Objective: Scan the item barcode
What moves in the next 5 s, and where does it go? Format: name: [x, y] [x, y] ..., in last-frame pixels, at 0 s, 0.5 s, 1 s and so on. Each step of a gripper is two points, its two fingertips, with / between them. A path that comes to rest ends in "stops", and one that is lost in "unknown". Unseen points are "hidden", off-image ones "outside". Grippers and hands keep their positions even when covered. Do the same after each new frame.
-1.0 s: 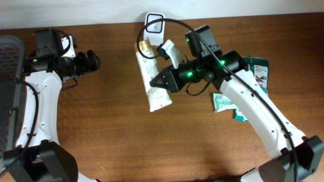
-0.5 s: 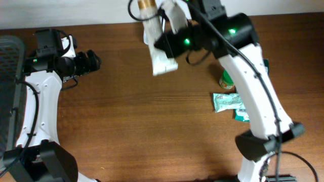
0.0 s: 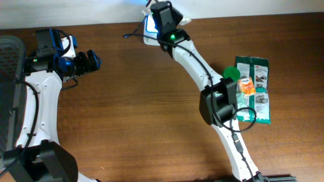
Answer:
white tube with gold cap: [168, 13] [168, 18] [169, 25] [171, 35] [197, 83] [211, 94] stops
robot's right gripper: [170, 13]/[170, 12] [172, 24]/[172, 23] [172, 24]/[172, 24] [171, 41]/[171, 41] [196, 86]/[196, 86] [203, 92]/[215, 91] [215, 56]/[240, 53] [224, 60]/[258, 55] [233, 41]/[271, 34] [228, 92]/[258, 86] [222, 107]/[249, 102]

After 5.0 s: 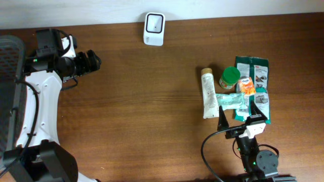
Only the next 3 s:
robot's left gripper: [76, 70]/[99, 62] [76, 70]/[99, 62] [80, 63]/[105, 57] [75, 98]/[104, 96] [79, 116]/[108, 117] stops
robot's right gripper: [222, 107]/[249, 102] [218, 112]/[244, 106] stops

